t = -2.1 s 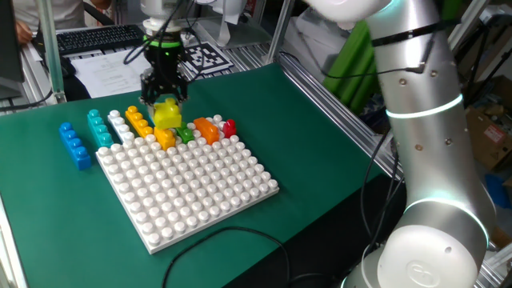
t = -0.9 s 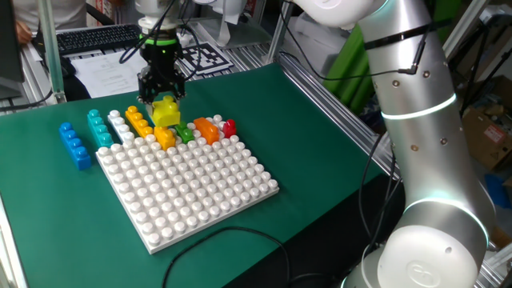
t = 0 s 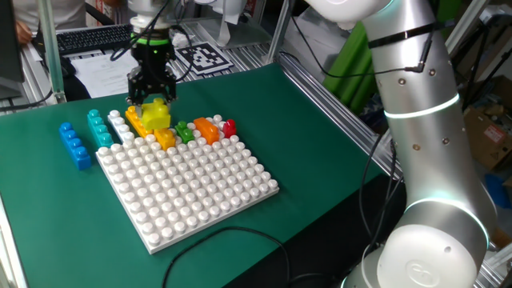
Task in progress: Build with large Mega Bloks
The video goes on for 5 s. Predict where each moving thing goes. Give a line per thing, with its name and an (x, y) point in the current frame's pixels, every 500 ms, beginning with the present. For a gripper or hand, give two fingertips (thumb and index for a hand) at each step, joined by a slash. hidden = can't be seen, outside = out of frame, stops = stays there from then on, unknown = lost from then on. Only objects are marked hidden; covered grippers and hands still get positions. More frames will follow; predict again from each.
lime green block: (155, 115) (144, 124) (136, 133) (134, 138) (135, 139) (137, 140) (138, 143) stops
gripper: (140, 119)/(162, 116) (127, 129)/(150, 126) (123, 137)/(146, 134) (121, 141)/(143, 138) (124, 143)/(146, 138) (124, 142)/(145, 137) (125, 147)/(146, 142) stops

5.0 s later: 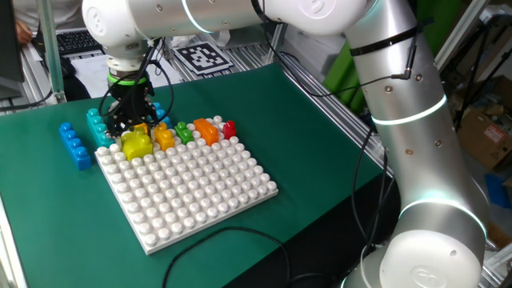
gripper: (121, 147)/(148, 140) (122, 142)/(150, 135) (124, 141)/(151, 134) (132, 140)/(147, 136) (137, 139)/(146, 137) (137, 140)/(145, 138) (137, 141)/(145, 138) (137, 139)/(145, 137) (136, 132)/(150, 128) (130, 111)/(157, 105) (142, 110)/(162, 105)

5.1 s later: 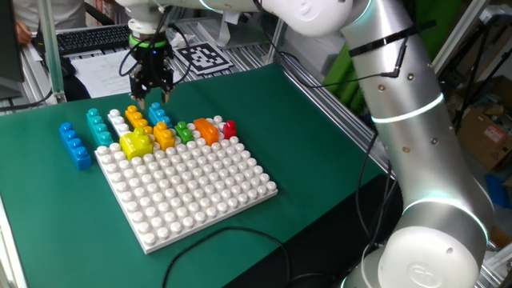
light blue three-stud block: (160, 117) (160, 117) (160, 117) (160, 117) (160, 117) (163, 116) (164, 117) (161, 115) (152, 108) (142, 103) (135, 104)
gripper: (145, 110)/(163, 104) (145, 108)/(163, 103) (151, 113)/(168, 107) (148, 113)/(165, 107) (152, 116)/(169, 109) (158, 117)/(169, 113) (158, 119)/(169, 116) (154, 116)/(163, 114) (144, 105)/(153, 104) (134, 100)/(144, 100) (129, 106)/(139, 105)

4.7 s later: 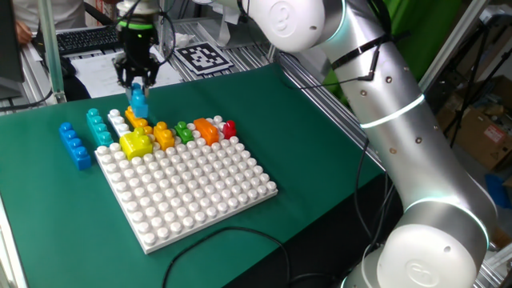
light blue three-stud block: (138, 101) (133, 107) (125, 114) (120, 125) (115, 134) (109, 139) (108, 145) (108, 148) (109, 151) stops
gripper: (132, 101)/(142, 101) (127, 108)/(138, 107) (118, 114)/(130, 113) (115, 126)/(126, 125) (103, 134)/(114, 132) (103, 141)/(114, 139) (101, 146)/(112, 144) (100, 148)/(112, 146) stops

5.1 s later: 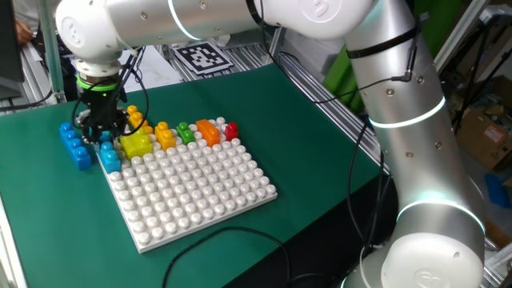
gripper: (101, 152)/(111, 149) (100, 152)/(113, 149) (95, 149)/(117, 144) (101, 149)/(114, 146) (102, 149)/(112, 147) (102, 150)/(111, 148) (103, 151)/(112, 148) (102, 150)/(111, 148) (100, 149)/(116, 145) (98, 141)/(122, 136) (97, 131)/(125, 124)

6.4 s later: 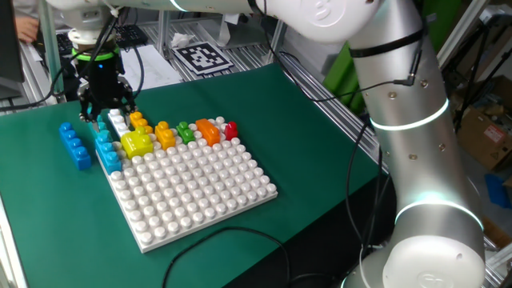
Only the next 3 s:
human hand: (38, 27)/(36, 38) (38, 28)/(36, 40) (38, 29)/(37, 42) (38, 29)/(37, 41) (44, 29)/(44, 41) (53, 30)/(56, 42) (62, 31)/(67, 43)
gripper: (99, 132)/(127, 126) (124, 130)/(146, 127) (140, 129)/(142, 129) stops

